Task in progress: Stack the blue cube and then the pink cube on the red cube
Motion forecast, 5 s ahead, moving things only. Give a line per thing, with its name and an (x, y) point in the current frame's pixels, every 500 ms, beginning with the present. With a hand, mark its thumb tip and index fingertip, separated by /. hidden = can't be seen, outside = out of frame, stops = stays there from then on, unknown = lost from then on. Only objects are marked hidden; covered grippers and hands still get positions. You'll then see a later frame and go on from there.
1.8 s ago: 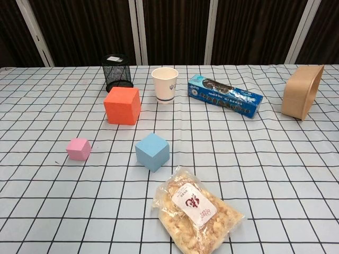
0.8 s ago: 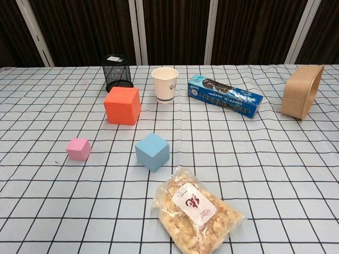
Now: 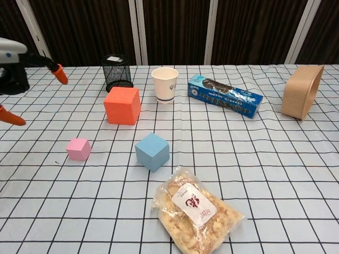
light blue cube: (153, 152) (153, 152) (153, 152) (153, 152) (153, 152) (153, 152) (153, 152) (154, 151) (144, 130) (110, 86) (102, 74)
robot hand with orange fingertips: (25, 123)/(66, 84) (84, 141)/(118, 108) (129, 154)/(157, 125) (142, 158)/(166, 133) (146, 160)/(165, 139) (145, 158)/(164, 137) (146, 157)/(163, 137) (147, 156)/(163, 138) (137, 134)/(152, 116) (104, 89)/(115, 72) (98, 76)/(106, 59)

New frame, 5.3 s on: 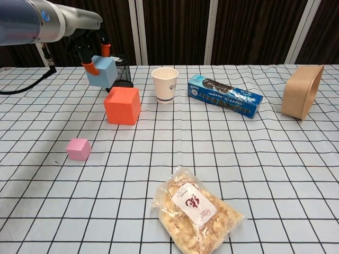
light blue cube: (102, 71) (108, 79) (110, 80) (114, 81) (117, 83) (118, 84) stops
robot hand with orange fingertips: (99, 74)/(106, 58) (106, 81)/(111, 65) (108, 82)/(112, 66) (112, 84)/(116, 67) (115, 85)/(119, 69) (117, 86)/(120, 70) (116, 87)/(119, 71) stops

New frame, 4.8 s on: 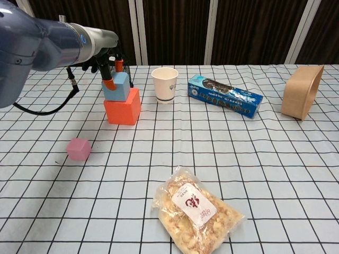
robot hand with orange fingertips: (115, 89)/(119, 73) (115, 88)/(120, 72) (117, 87)/(120, 71) (117, 87)/(121, 71) (117, 88)/(123, 71) (114, 83)/(121, 66) (84, 77)/(96, 57) (50, 113)/(67, 90) (53, 153)/(70, 131) (59, 159)/(75, 137) (66, 154)/(82, 133)

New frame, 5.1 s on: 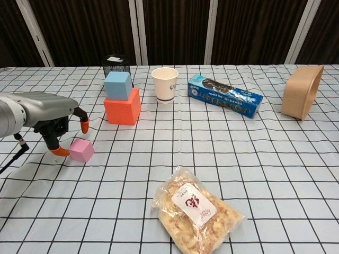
small pink cube: (81, 150) (81, 150) (81, 150) (81, 150) (81, 150) (81, 150) (81, 148) (89, 128) (103, 67) (111, 56) (112, 61)
robot hand with orange fingertips: (69, 154)/(85, 133) (73, 155)/(86, 139) (75, 156)/(87, 140) (73, 155)/(85, 139) (75, 156)/(86, 141) (76, 157)/(87, 142) (77, 152)/(87, 139) (86, 131)/(94, 119) (100, 69)/(108, 55) (109, 59)/(113, 46) (111, 63)/(114, 51)

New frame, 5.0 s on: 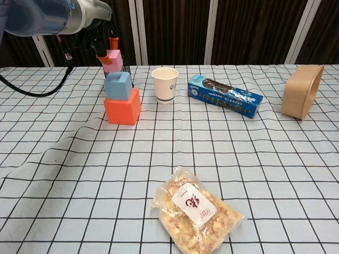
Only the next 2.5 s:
small pink cube: (112, 61) (110, 68) (112, 70) stops
robot hand with orange fingertips: (111, 63)/(114, 51) (110, 70)/(113, 58) (111, 72)/(115, 60) (112, 73)/(116, 60) (110, 66)/(115, 52) (66, 52)/(83, 24)

